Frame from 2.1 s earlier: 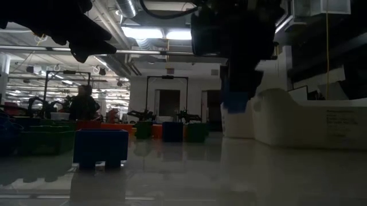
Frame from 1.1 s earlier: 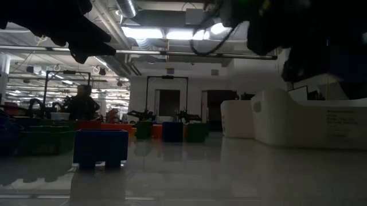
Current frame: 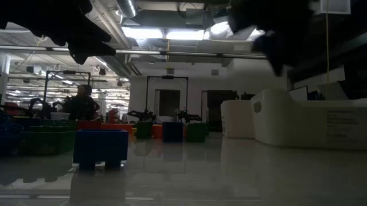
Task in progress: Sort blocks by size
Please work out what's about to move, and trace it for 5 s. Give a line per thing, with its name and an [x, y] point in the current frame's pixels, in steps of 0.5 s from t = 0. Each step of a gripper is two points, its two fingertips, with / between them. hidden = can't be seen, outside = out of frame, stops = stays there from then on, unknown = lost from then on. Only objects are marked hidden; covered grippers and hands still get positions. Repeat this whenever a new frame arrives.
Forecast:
green block: [196, 133] [196, 133] [196, 133] [196, 133] [201, 104] [218, 84] [253, 79] [288, 74] [306, 86] [317, 100] hidden
robot's left gripper: [114, 52]/[109, 41] [114, 52]/[109, 41] [114, 52]/[109, 41] [114, 53]/[109, 42] [110, 59]/[106, 49] [108, 72]/[106, 63] [109, 72]/[107, 64] [105, 77]/[103, 69] [102, 79]/[100, 70] [99, 96]/[93, 92] [101, 113]/[91, 116]
robot's right gripper: [287, 62]/[276, 72] [202, 85]/[196, 88] [194, 129]/[189, 124] [193, 129]/[189, 126] [196, 121]/[192, 120] [216, 55]/[211, 62] [276, 49]/[264, 55] [294, 62]/[281, 63] [322, 91]/[307, 88] [323, 100]/[304, 94] [322, 101]/[301, 95]

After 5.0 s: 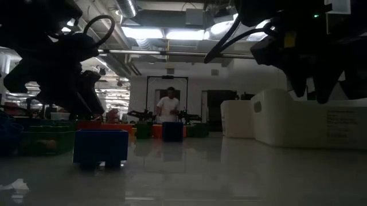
red block: [89, 129] [89, 129] [89, 129] [91, 129] [101, 109] [125, 61] [125, 38] [125, 16] [127, 5] [127, 5] [190, 33]
robot's left gripper: [101, 113]/[91, 116] [96, 117]/[82, 120] [95, 122]/[80, 126] [99, 128]/[85, 132] [103, 125]/[96, 126] [130, 67]/[123, 56] [127, 37]/[117, 23] [128, 23]/[117, 6] [134, 12]/outside [139, 18]/outside [140, 23]/outside
robot's right gripper: [322, 101]/[301, 95] [317, 104]/[297, 97] [317, 104]/[296, 97] [331, 103]/[307, 99] [288, 74]/[272, 74] [174, 19]/[165, 24] [134, 8]/[130, 5] outside outside [123, 3]/[122, 2] [204, 49]/[196, 50]

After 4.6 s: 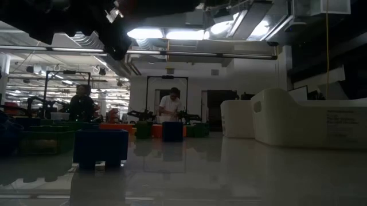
red block: [127, 5] [206, 40] [285, 74] hidden hidden hidden hidden hidden hidden hidden hidden
robot's left gripper: [141, 20]/outside [139, 25]/outside outside [70, 16]/outside outside outside/[6, 64] outside/[10, 84] outside/[8, 100] outside outside [120, 63]/[123, 59]
robot's right gripper: [130, 10]/[128, 9] [229, 53]/[220, 55] [309, 78]/[297, 79] [319, 89]/[308, 88] [320, 89]/[307, 88] [315, 90]/[302, 89] [315, 90]/[302, 89] [314, 90]/[302, 89] [314, 90]/[302, 89] [314, 90]/[302, 89] [318, 90]/[303, 89]

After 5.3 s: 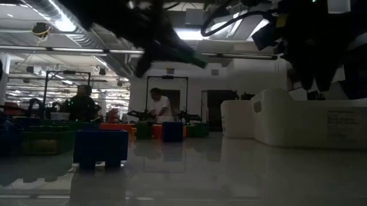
green block: [194, 59] [226, 84] [247, 92] hidden hidden hidden hidden hidden hidden hidden hidden
blue block: [28, 126] [28, 126] [28, 126] [28, 126] [28, 126] [28, 126] [28, 126] [28, 126] [28, 126] [47, 116] [123, 75]
robot's left gripper: [190, 60]/[192, 57] [224, 87]/[226, 84] [242, 84]/[247, 80] [203, 72]/[207, 66] [45, 59]/[41, 47] [32, 93]/[21, 90] [38, 112]/[25, 112] [41, 111]/[28, 111] [37, 126]/[24, 130] [49, 125]/[41, 126] [151, 53]/[152, 39]
robot's right gripper: [325, 89]/[309, 87] [324, 89]/[308, 87] [323, 89]/[307, 88] [316, 89]/[302, 89] [312, 90]/[298, 89] [309, 90]/[295, 90] [309, 90]/[295, 90] [309, 90]/[295, 90] [309, 90]/[296, 90] [295, 87]/[285, 85] [261, 29]/[250, 34]

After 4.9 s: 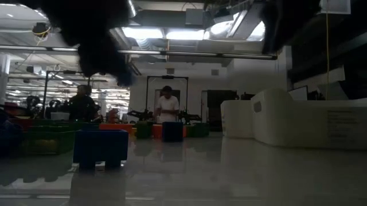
blue block: [123, 75] hidden hidden hidden hidden hidden hidden hidden [285, 43] [289, 51] [295, 64]
robot's left gripper: [126, 77]/[126, 67] outside outside outside outside outside [166, 39]/[162, 15] [95, 94]/[92, 85] [26, 104]/[23, 98] [26, 104]/[27, 99] [26, 104]/[28, 99]
robot's right gripper: [272, 47]/[263, 50] outside outside outside outside outside [290, 45]/[284, 47] [292, 45]/[286, 47] [296, 45]/[289, 47] [298, 49]/[292, 51] [314, 79]/[307, 78]

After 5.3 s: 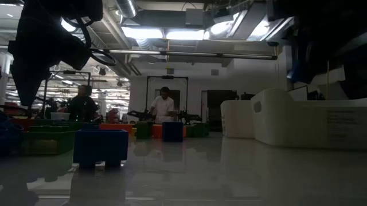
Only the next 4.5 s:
red block: [22, 126] [22, 126] [22, 126] [22, 126] [22, 126] [54, 111] [129, 54] hidden hidden hidden
robot's left gripper: [27, 105]/[29, 100] [25, 105]/[28, 100] [28, 106]/[32, 103] [21, 119]/[28, 118] [21, 126]/[27, 125] [34, 132]/[38, 132] [158, 47]/[160, 30] outside outside outside
robot's right gripper: [306, 77]/[300, 77] [300, 82]/[292, 80] [297, 80]/[287, 79] [296, 80]/[286, 79] [296, 80]/[287, 79] [283, 74]/[275, 75] [211, 17]/[208, 21] outside outside outside

